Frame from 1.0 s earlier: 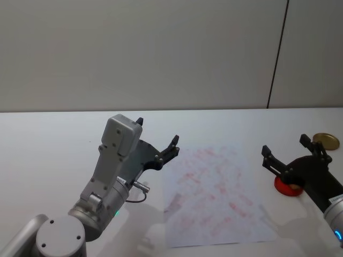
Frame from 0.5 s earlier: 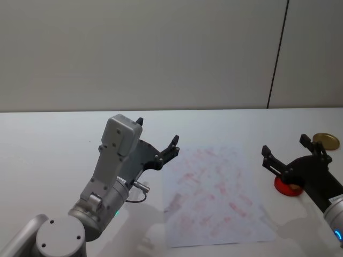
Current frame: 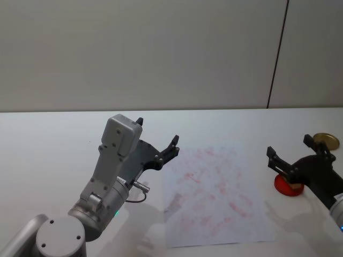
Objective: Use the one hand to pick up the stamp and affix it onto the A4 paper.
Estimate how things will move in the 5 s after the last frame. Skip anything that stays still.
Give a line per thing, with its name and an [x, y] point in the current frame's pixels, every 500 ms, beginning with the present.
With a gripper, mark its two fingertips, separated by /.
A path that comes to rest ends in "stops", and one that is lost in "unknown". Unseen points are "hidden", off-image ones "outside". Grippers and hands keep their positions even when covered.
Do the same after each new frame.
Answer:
wooden stamp: [292, 177] [292, 177] [292, 177] [292, 177] [292, 177] [292, 176] [285, 168] [252, 171] [232, 185] [218, 194] [216, 197]
robot's right gripper: [268, 150]/[302, 138] [282, 164]/[314, 152] [284, 175]/[314, 164] [277, 179]/[306, 169] [278, 178]/[296, 171] [283, 174]/[290, 171] [275, 167]/[282, 163] [244, 172]/[250, 168] [218, 187]/[223, 183] [211, 199]/[216, 194] [210, 202]/[215, 197]

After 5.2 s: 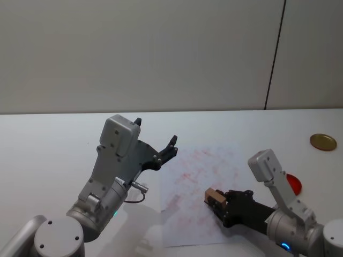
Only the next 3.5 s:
wooden stamp: [215, 199] [223, 182] [245, 178] [267, 174] [284, 170] [285, 171] [283, 171] [281, 171]
robot's right gripper: [210, 202]/[215, 197] [218, 180]/[223, 176] [241, 163]/[247, 159] [266, 166]/[272, 162] [278, 169]/[284, 166] [277, 170]/[283, 167] [272, 173]/[284, 168] [266, 169]/[291, 157]

